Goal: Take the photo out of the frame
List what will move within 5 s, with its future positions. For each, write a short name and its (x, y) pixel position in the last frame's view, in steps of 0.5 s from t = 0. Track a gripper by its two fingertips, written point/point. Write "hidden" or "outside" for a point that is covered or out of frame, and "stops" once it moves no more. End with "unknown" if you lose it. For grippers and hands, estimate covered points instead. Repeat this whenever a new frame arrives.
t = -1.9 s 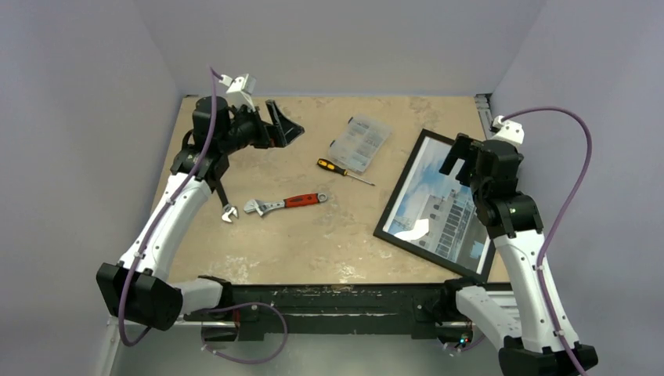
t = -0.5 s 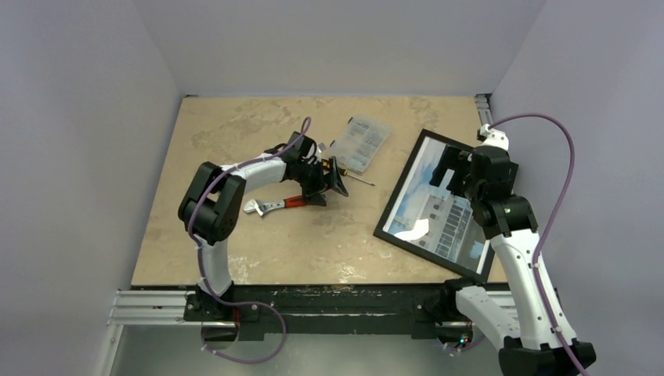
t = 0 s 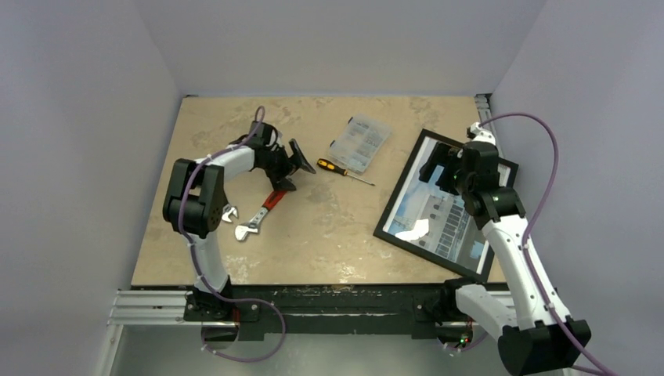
red-handled adjustable wrench: (261, 213) (258, 219) (258, 219) (258, 219) (258, 219) (258, 219) (244, 221) stops
small black-handled wrench: (224, 199) (224, 199) (224, 199) (224, 199) (224, 199) (224, 199) (211, 204) stops
clear plastic parts box: (359, 143) (359, 143) (353, 144) (303, 137) (273, 133) stops
robot's left gripper: (297, 188)/(314, 174) (260, 184)/(280, 168) (290, 158)/(313, 150) (281, 148)/(306, 142) (281, 149)/(306, 142) (267, 144)/(294, 138) (257, 139)/(286, 133) (269, 140)/(295, 135) (336, 186)/(358, 184) (376, 226)/(391, 226) (382, 222)/(391, 222)
robot's right gripper: (421, 169)/(450, 179) (382, 157)/(402, 171) (363, 138)/(379, 152) (287, 128)/(305, 137) (312, 143)/(334, 148) (269, 206)/(289, 211) (222, 207)/(240, 211) (309, 191)/(334, 195) (400, 216)/(430, 229) (411, 221)/(442, 234) (414, 217)/(444, 231)

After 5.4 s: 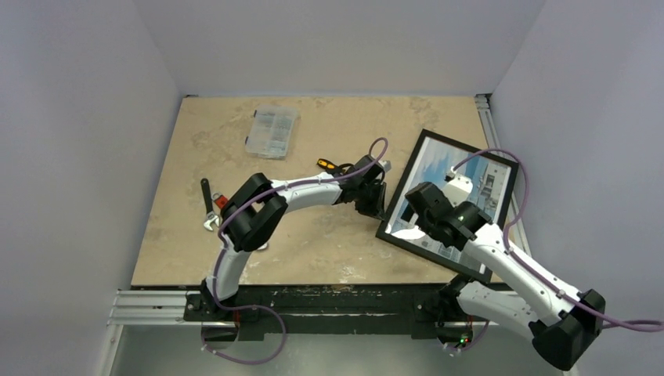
black picture frame with photo: (451, 203) (451, 203) (451, 203) (451, 203) (449, 199) (448, 197) (447, 194) (446, 190) (426, 175) (404, 158) (401, 162)
robot's left gripper: (382, 217)/(384, 218) (348, 208)/(363, 206) (345, 209)/(362, 207) (345, 209)/(362, 208) (350, 219)/(368, 216) (377, 219)/(391, 213) (389, 220)/(392, 219) (384, 205)/(388, 205) (369, 173)/(373, 174) (355, 153)/(360, 155) (359, 151)/(364, 154)
robot's right gripper: (412, 214)/(440, 229) (392, 199)/(415, 206) (388, 202)/(397, 205) (390, 205)/(393, 206) (391, 197)/(393, 197) (390, 200)/(392, 200) (393, 197)/(395, 198) (392, 180)/(411, 186) (422, 166)/(446, 175) (420, 147)/(451, 163) (415, 96)/(442, 117)

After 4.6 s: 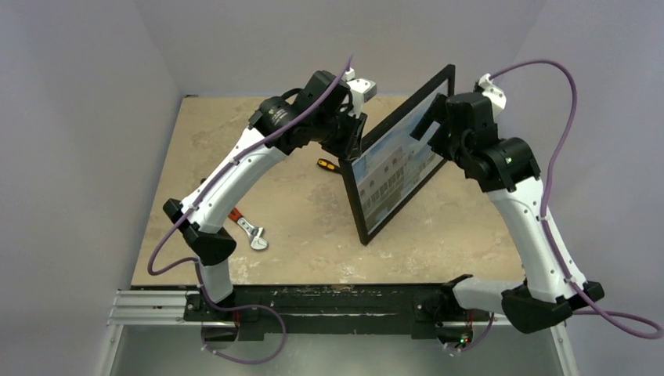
black picture frame with photo: (402, 156) (400, 164) (402, 172) (414, 181) (425, 189) (429, 198) (431, 200) (431, 200) (430, 204) (422, 215) (425, 210)
robot's left gripper: (355, 149)/(360, 151) (363, 155)/(368, 158) (375, 170)/(379, 174) (406, 201)/(410, 205) (388, 205)/(405, 219) (365, 199)/(382, 207) (344, 231)/(363, 224) (372, 258)/(382, 236) (386, 246)/(387, 238) (383, 251)/(384, 246) (389, 245)/(391, 240)
robot's right gripper: (418, 128)/(449, 146) (411, 100)/(438, 120) (426, 123)/(445, 136) (457, 147)/(459, 150) (466, 174)/(470, 177) (478, 191)/(482, 194) (479, 199)/(483, 202) (478, 199)/(483, 203) (478, 202)/(482, 205) (458, 194)/(479, 207) (454, 188)/(477, 200)

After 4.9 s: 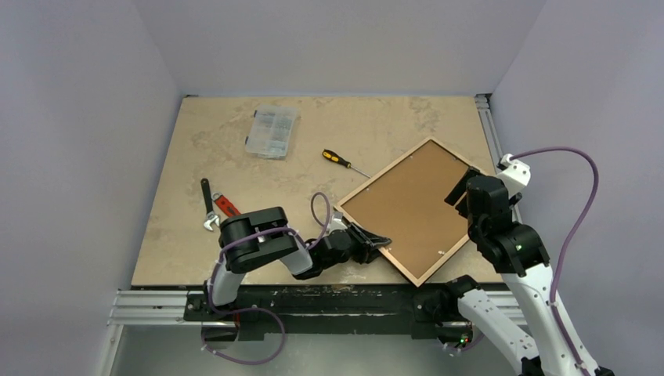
robot's left gripper: (388, 245)/(390, 241) (388, 260)/(398, 246) (404, 263)/(418, 251) (356, 224)/(373, 217) (300, 193)/(321, 186) (327, 205)/(345, 196) (337, 193)/(357, 181) (334, 163)/(358, 150) (328, 166)/(348, 151) (332, 160)/(343, 144) (335, 153)/(337, 149)
robot's right gripper: (456, 188)/(478, 200) (449, 189)/(471, 200) (447, 191)/(468, 202) (420, 200)/(443, 207) (348, 255)/(362, 251) (376, 260)/(387, 262) (404, 250)/(416, 255) (406, 231)/(420, 235) (412, 231)/(426, 235) stops

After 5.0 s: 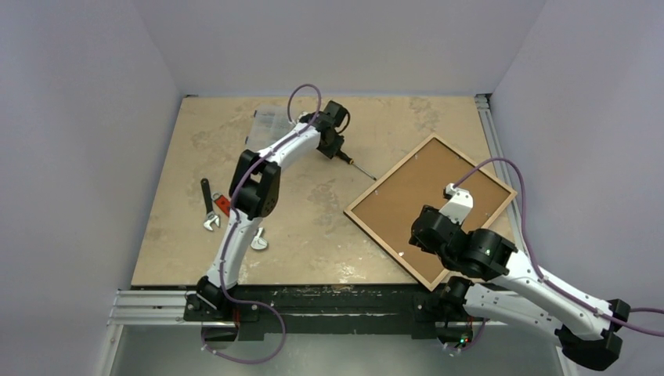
yellow and black screwdriver: (351, 161) (331, 163) (331, 159) (354, 204) (366, 233) (366, 241) (363, 236) (363, 224) (362, 216) (352, 207) (340, 225)
robot's left gripper: (334, 153)/(337, 149) (317, 149)/(320, 146) (322, 137)/(326, 135) (359, 189)/(362, 189) (376, 208)/(378, 210) (377, 216)/(378, 217) (376, 212)/(377, 213) (360, 215)/(367, 218) (362, 227)/(362, 227) (348, 221)/(348, 221) (333, 232)/(333, 232)
robot's right gripper: (413, 231)/(427, 235) (404, 234)/(418, 237) (372, 248)/(387, 248) (383, 208)/(401, 213) (377, 202)/(382, 205) (376, 209)/(378, 210) (377, 207)/(377, 207) (381, 191)/(382, 192) (381, 185)/(382, 187) (373, 196)/(382, 202) (360, 220)/(366, 217)

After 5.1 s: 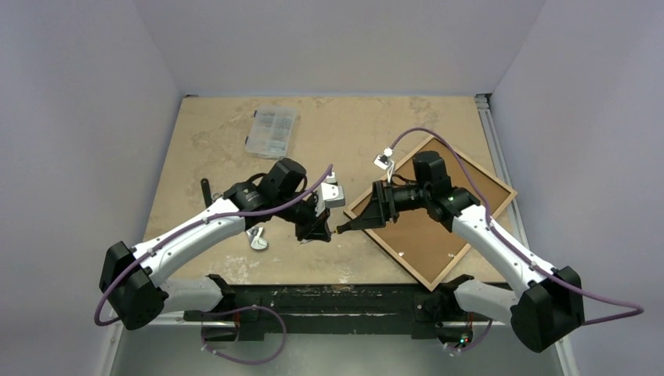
yellow and black screwdriver: (337, 231) (343, 225) (349, 220) (360, 213) (403, 195) (402, 194) (400, 195) (398, 196) stops
robot's left gripper: (332, 237)/(332, 237) (329, 242)/(329, 242) (330, 241)/(330, 241) (323, 205)/(331, 218) (340, 208)/(348, 207) (349, 213)/(357, 209) (352, 212)/(360, 208) (363, 212)/(367, 210) (360, 213)/(360, 213) stops
robot's right gripper: (354, 227)/(359, 223) (343, 238)/(347, 235) (344, 238)/(348, 233) (366, 212)/(371, 212) (398, 201)/(404, 201) (395, 198)/(401, 197) (390, 199)/(396, 198) (388, 201)/(394, 200) (392, 206)/(398, 204) (385, 198)/(392, 197) (385, 205)/(391, 204)

